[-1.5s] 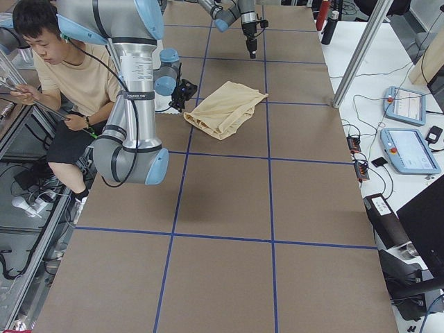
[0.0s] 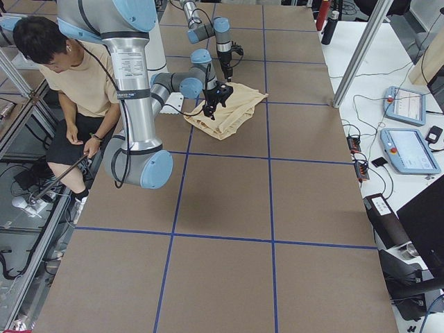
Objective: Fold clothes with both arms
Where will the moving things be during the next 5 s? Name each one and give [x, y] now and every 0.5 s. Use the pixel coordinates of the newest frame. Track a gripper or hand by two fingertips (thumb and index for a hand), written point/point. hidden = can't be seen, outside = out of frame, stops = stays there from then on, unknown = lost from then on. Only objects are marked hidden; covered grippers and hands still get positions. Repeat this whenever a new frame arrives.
pale yellow shirt: [225, 110] [225, 110] [225, 110] [225, 110] [228, 106] [233, 101] [242, 95] [250, 89] [256, 85] stops
green-handled reacher tool: [64, 173] [71, 172] [79, 170] [87, 169] [86, 171] stops
hand on the left: [75, 138]/[80, 143] [78, 134]/[84, 140] [82, 130]/[87, 136] [85, 126]/[91, 133] [56, 108]/[56, 113] [36, 95]/[33, 98] [35, 94]/[32, 98] [35, 94]/[32, 97] [40, 98]/[38, 101] [58, 111]/[58, 116] [77, 125]/[78, 130]
robot's left gripper: [227, 80]/[229, 83] [227, 81]/[230, 84] [227, 82]/[229, 85] [227, 83]/[229, 85] [230, 82]/[230, 83] [250, 70]/[251, 70] [273, 62]/[273, 62] [281, 60]/[283, 61] stops
robot's right gripper: [224, 108]/[214, 119] [225, 109]/[215, 120] [225, 110]/[215, 121] [226, 110]/[215, 122] [226, 111]/[216, 123] [226, 112]/[216, 123] [230, 106]/[219, 118] [233, 99]/[222, 109] [232, 94]/[221, 104] [232, 90]/[220, 99] [233, 91]/[221, 100]

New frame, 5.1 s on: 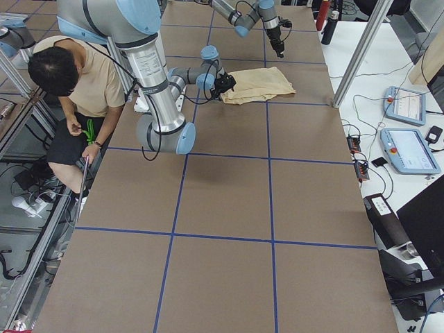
pale yellow shirt: [256, 85] [256, 85] [256, 85] [256, 85] [256, 85] [256, 85] [254, 86] [251, 86] [244, 88] [241, 89] [241, 89]
green-handled reacher tool: [85, 173] [84, 174] [84, 175] [84, 174] [85, 171] [87, 164] [84, 162] [79, 163] [75, 165] [72, 164] [67, 160]
hand on the left: [80, 127]/[81, 133] [83, 128]/[84, 134] [86, 129]/[87, 135] [86, 131]/[86, 135] [86, 130]/[85, 135] [83, 127]/[82, 132] [78, 122]/[79, 128] [72, 115]/[74, 122] [76, 107]/[77, 114] [79, 102]/[79, 109] [79, 102]/[78, 109]
hand on the right: [83, 155]/[87, 162] [83, 154]/[87, 162] [83, 154]/[87, 162] [82, 154]/[87, 161] [82, 153]/[87, 161] [82, 152]/[87, 160] [80, 148]/[85, 156] [76, 140]/[81, 148] [75, 136]/[80, 145] [74, 133]/[78, 142] [72, 131]/[76, 139]
robot's left gripper: [279, 57]/[282, 59] [279, 58]/[282, 59] [279, 58]/[282, 59] [279, 58]/[282, 59] [279, 58]/[282, 59] [279, 58]/[282, 59] [279, 57]/[282, 59] [273, 54]/[276, 54] [245, 52]/[249, 51] [220, 60]/[228, 60] [209, 64]/[219, 64]
robot's right gripper: [233, 91]/[221, 100] [232, 93]/[220, 101] [232, 94]/[221, 101] [231, 94]/[222, 101] [231, 95]/[222, 101] [227, 98]/[225, 99] [225, 96]/[225, 97] [218, 93]/[218, 93] [206, 93]/[206, 94] stops

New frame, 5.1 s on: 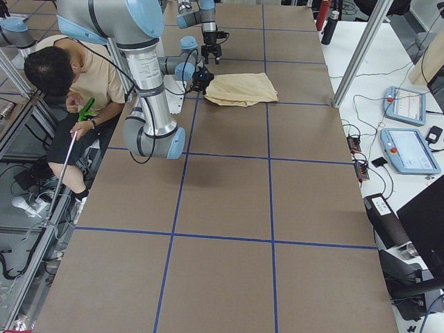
green-handled reacher tool: [67, 160] [63, 156] [60, 152] [58, 150] [61, 152] [64, 154] [67, 156] [71, 156] [75, 156] [77, 155] [80, 152]
hand on the left: [79, 102]/[78, 109] [81, 105]/[79, 111] [82, 108]/[80, 114] [83, 110]/[80, 116] [80, 111]/[78, 118] [77, 113]/[75, 121] [74, 113]/[73, 122] [72, 111]/[72, 119] [70, 109]/[70, 118] stops
robot's left gripper: [208, 65]/[217, 66] [200, 73]/[209, 75] [201, 75]/[208, 77] [203, 76]/[203, 76] [193, 71]/[193, 71] [191, 65]/[191, 65] [212, 57]/[212, 57] [236, 63]/[236, 63] [254, 65]/[254, 65] [259, 67]/[261, 68] [264, 59]/[270, 61]
robot's right gripper: [205, 94]/[205, 94] [205, 93]/[204, 94] [205, 93]/[205, 94] [205, 94]/[204, 94] [199, 93]/[199, 93] [203, 83]/[202, 84] [223, 78]/[223, 78] [249, 81]/[248, 81] [267, 86]/[267, 86] [273, 86]/[270, 89] [290, 82]/[279, 91]

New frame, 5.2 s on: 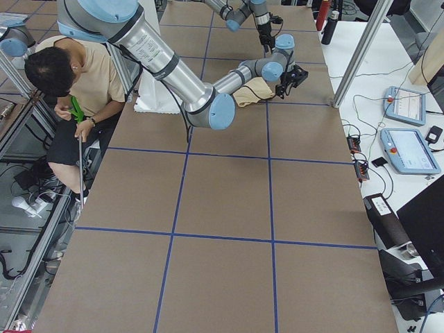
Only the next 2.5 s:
green-handled reacher tool: [80, 151] [80, 151] [81, 147] [75, 146] [68, 147] [60, 147]
robot's left gripper: [268, 52]/[273, 54] [270, 24]/[271, 29] outside/[271, 6] outside stops
robot's right gripper: [294, 89]/[283, 99] [293, 112]/[286, 125] [289, 146]/[285, 163] [278, 172]/[281, 194] [273, 175]/[278, 197] [267, 175]/[272, 196]

